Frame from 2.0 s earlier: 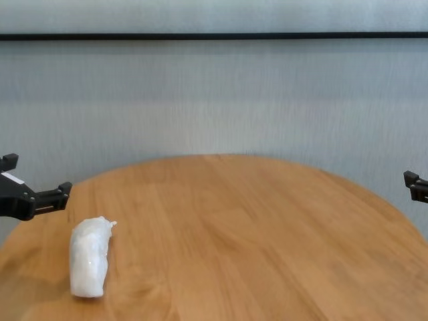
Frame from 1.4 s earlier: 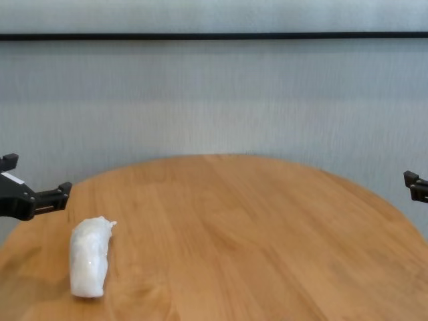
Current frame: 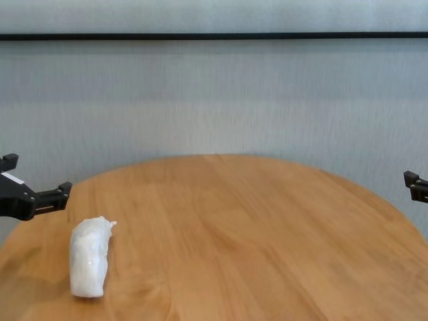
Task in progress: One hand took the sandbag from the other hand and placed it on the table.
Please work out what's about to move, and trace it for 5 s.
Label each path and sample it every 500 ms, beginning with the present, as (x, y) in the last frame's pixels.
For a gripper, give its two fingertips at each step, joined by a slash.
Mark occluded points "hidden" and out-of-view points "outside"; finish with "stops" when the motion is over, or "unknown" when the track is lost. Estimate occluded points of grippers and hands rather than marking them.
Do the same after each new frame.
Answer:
robot's left gripper: (17, 148)/(66, 175) (22, 159)/(71, 181) (50, 173)/(100, 186) (65, 202)/(120, 212) (68, 225)/(126, 235) (60, 230)/(118, 241) (55, 236)/(114, 246) (57, 243)/(115, 252) (57, 248)/(114, 256) stops

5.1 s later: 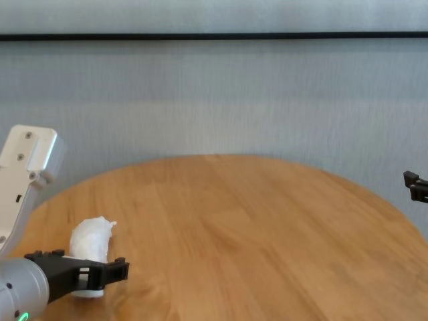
white plastic-wrapped sandbag: (90, 257) (90, 257) (90, 257) (89, 257) (89, 257) (93, 256) (99, 254) (102, 253) stops
robot's left gripper: (59, 247)/(115, 255) (60, 245)/(115, 254) (60, 248)/(115, 257) (61, 250)/(116, 259) (60, 250)/(115, 260) (64, 251)/(111, 259) (71, 251)/(104, 257) (75, 252)/(100, 257) stops

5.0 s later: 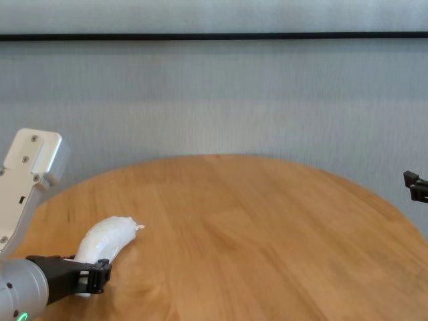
white plastic-wrapped sandbag: (103, 253) (103, 253) (111, 230) (121, 202) (130, 174) (135, 162) (140, 151) (145, 138) (152, 132) (167, 162) (186, 166)
robot's left gripper: (77, 253)/(98, 256) (77, 253)/(98, 256) (80, 243)/(101, 246) (90, 214)/(112, 218) (100, 179)/(123, 184) (101, 154)/(125, 161) (112, 145)/(135, 152) (122, 138)/(142, 146) (125, 138)/(144, 147) (137, 158)/(157, 167) (158, 161)/(178, 173)

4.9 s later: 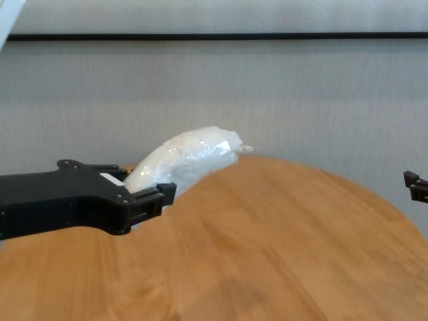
white plastic-wrapped sandbag: (180, 168) (209, 157) (215, 155) (210, 146) (198, 136) stops
robot's left gripper: (153, 162)/(173, 173) (173, 154)/(195, 168) (181, 148)/(204, 163) (174, 138)/(199, 155) (162, 128)/(187, 145) stops
robot's right gripper: (405, 178)/outside (405, 178)/outside (405, 178)/outside (405, 178)/outside (405, 178)/outside (405, 178)/outside (405, 178)/outside (405, 178)/outside (402, 170)/outside (392, 151)/outside (384, 137)/(427, 113)

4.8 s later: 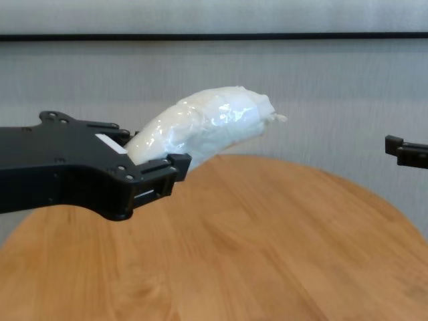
robot's right gripper: (386, 142)/outside (383, 133)/(424, 104) (379, 138)/(418, 93) (366, 140)/(405, 79) (354, 152)/(393, 77) (345, 172)/(380, 88) (321, 175)/(355, 82) (290, 174)/(324, 79) (271, 183)/(303, 88) (263, 186)/(294, 90) (249, 182)/(279, 87)

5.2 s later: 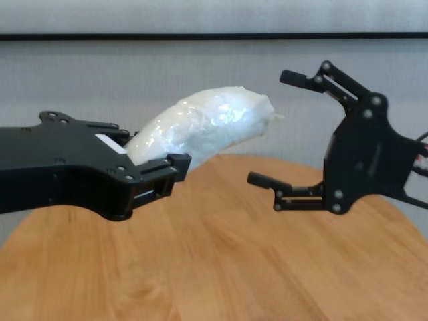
robot's right gripper: (251, 175)/(279, 84) (257, 162)/(285, 78) (251, 163)/(278, 76) (249, 166)/(274, 77) (247, 170)/(271, 80) (236, 176)/(257, 84) (224, 177)/(243, 84) (214, 175)/(233, 80) (203, 174)/(221, 81) (198, 171)/(217, 79) (196, 167)/(215, 75)

